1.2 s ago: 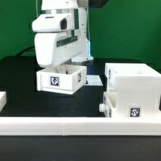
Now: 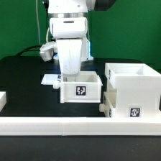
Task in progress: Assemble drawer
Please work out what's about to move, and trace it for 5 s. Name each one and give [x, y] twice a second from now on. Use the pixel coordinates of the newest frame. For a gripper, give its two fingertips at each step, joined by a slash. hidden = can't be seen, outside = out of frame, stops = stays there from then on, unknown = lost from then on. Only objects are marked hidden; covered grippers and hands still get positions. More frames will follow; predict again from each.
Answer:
white drawer with knob: [80, 87] [85, 89] [89, 91] [94, 92] [97, 92] [100, 92] [101, 92] [101, 92] [101, 92] [101, 92] [103, 92]
gripper: [70, 85]/[70, 84] [75, 86]/[75, 85] [80, 89]/[80, 88] [83, 89]/[83, 88] [84, 89]/[84, 88] [89, 89]/[89, 88] [89, 89]/[89, 88] [90, 91]/[88, 84] [82, 73]/[80, 67] [61, 79]/[61, 72] [70, 89]/[69, 80]

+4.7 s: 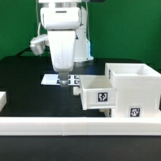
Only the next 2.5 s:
white drawer with knob: [101, 92] [104, 92] [123, 91] [127, 91] stops
gripper: [64, 84]/[63, 76] [78, 89]/[77, 80] [97, 88]/[94, 80] [101, 88]/[98, 79] [76, 73]/[76, 66] [72, 69]/[73, 64]

